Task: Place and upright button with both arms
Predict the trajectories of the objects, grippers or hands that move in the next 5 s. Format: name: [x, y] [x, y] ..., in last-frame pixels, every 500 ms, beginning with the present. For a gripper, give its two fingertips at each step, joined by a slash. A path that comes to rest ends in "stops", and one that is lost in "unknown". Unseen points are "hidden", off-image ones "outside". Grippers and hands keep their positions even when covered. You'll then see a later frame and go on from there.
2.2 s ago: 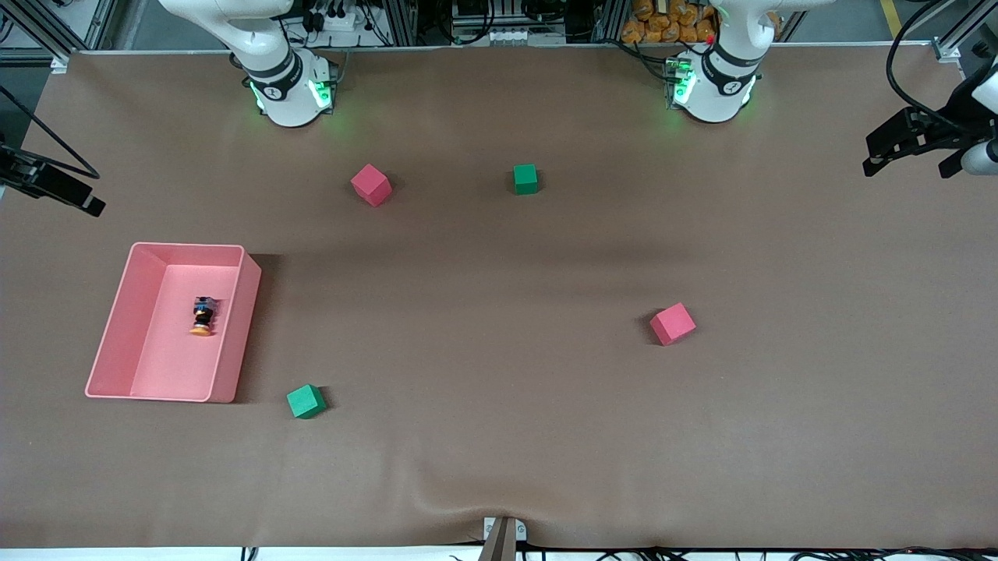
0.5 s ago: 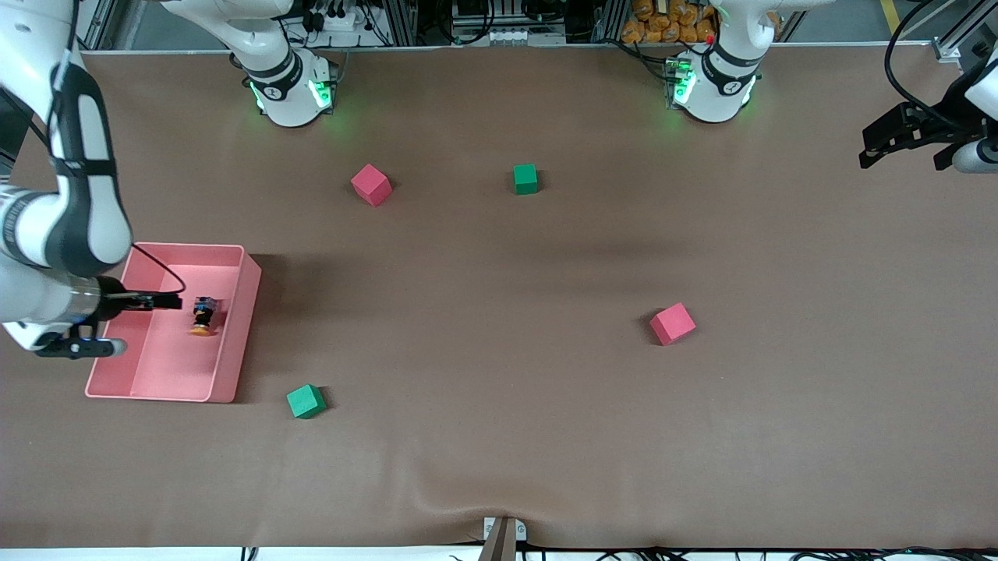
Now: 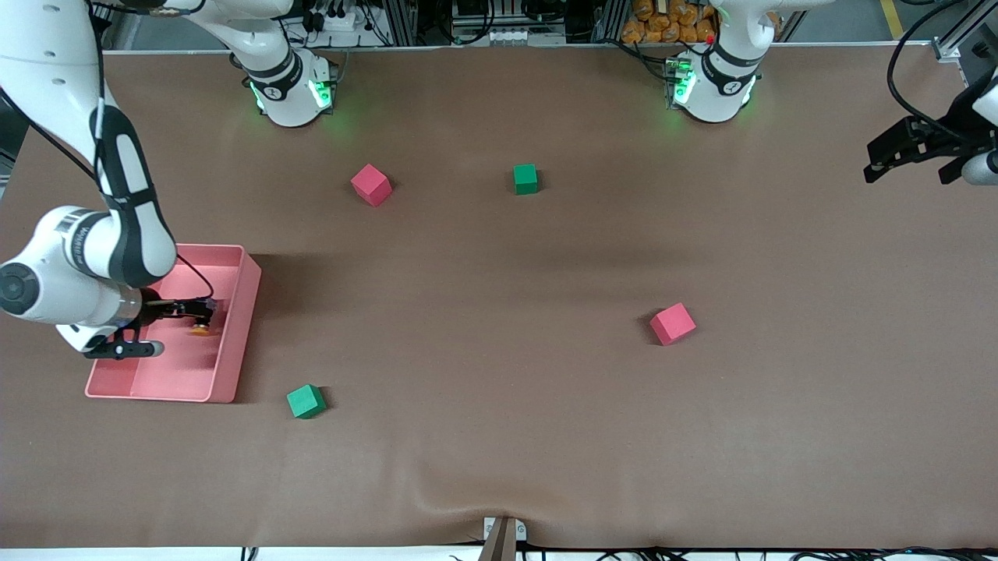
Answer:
black push button with orange cap: [203, 316] [196, 318] [190, 319] [259, 319] [348, 318] [437, 318] [486, 297] [522, 280] stops
robot's left gripper: [869, 179]/[938, 178] [869, 191]/[937, 190] [866, 188]/[935, 188] [863, 180]/[930, 180] [863, 174]/[931, 174] [863, 174]/[931, 174] [864, 174]/[931, 174] [868, 177]/[936, 176] [872, 184]/[941, 184] [848, 202]/[915, 204] [741, 236]/[801, 244]
robot's right gripper: [160, 314]/[201, 312] [180, 319]/[218, 318] [186, 324]/[202, 323] [157, 323]/[172, 321] [254, 327]/[270, 328] [430, 322]/[445, 325] [502, 292]/[517, 293] [511, 282]/[526, 282] [498, 292]/[539, 292] [403, 332]/[449, 343] [187, 290]/[237, 312]

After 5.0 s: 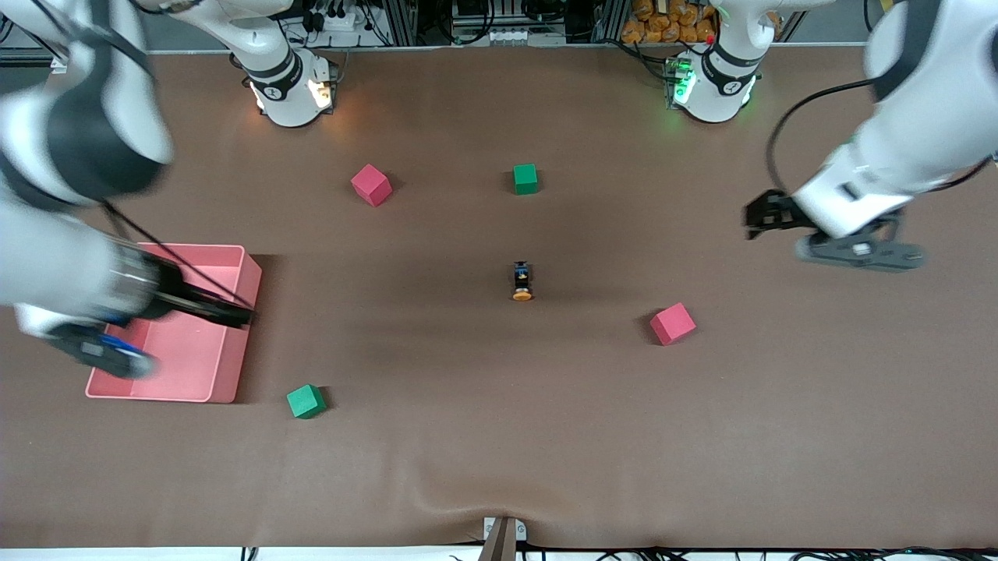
robot's left gripper: [750, 235]/[812, 243] [603, 252]/[656, 253] [528, 270]/[576, 271] [513, 275]/[555, 283] [504, 268]/[545, 276] [504, 269]/[543, 273] [504, 267]/[540, 270] [508, 268]/[538, 270] [514, 275]/[533, 276] [507, 273]/[521, 272] [505, 286]/[520, 282]
robot's right gripper: [201, 295]/[250, 317] [60, 231]/[109, 257] [36, 199]/[87, 218] [50, 198]/[104, 214] [45, 195]/[102, 210] [46, 191]/[103, 206] [46, 191]/[103, 206] [46, 191]/[103, 206] [42, 195]/[105, 199] stops

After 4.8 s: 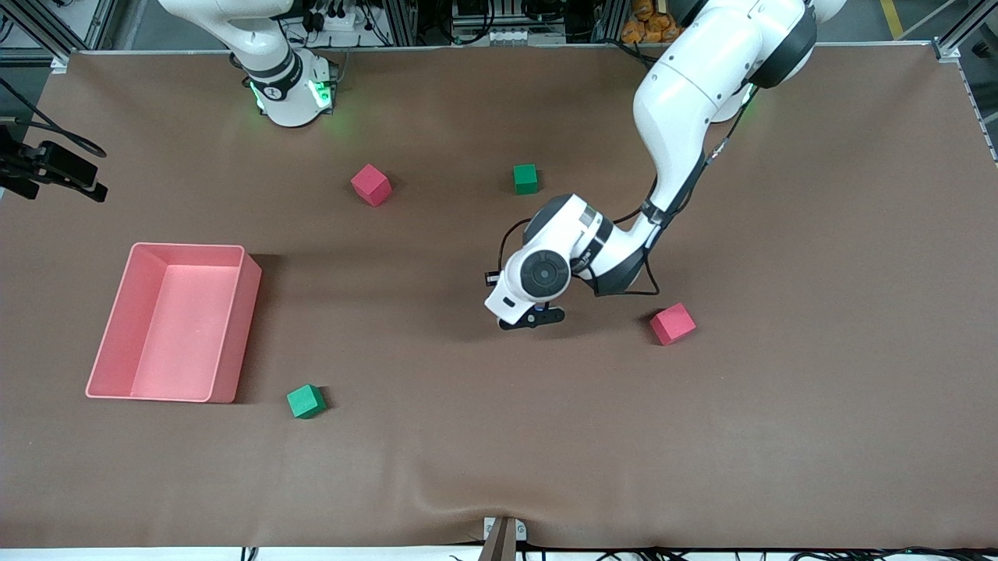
black push button with orange cap: hidden [505, 297] [495, 304] [485, 312] [477, 318] stops
robot's left gripper: [506, 277]/[520, 275] [486, 293]/[500, 288] [455, 287]/[469, 282] [459, 310]/[474, 308] [472, 328]/[487, 327] [451, 313]/[492, 307] [426, 238]/[469, 220] [593, 196]/[654, 179] [809, 181]/[878, 170] [860, 175]/[926, 166] [859, 170]/[925, 163]
robot's right gripper: [38, 193]/[102, 195] [32, 188]/[97, 191] [23, 189]/[89, 192] [19, 183]/[86, 187] stops

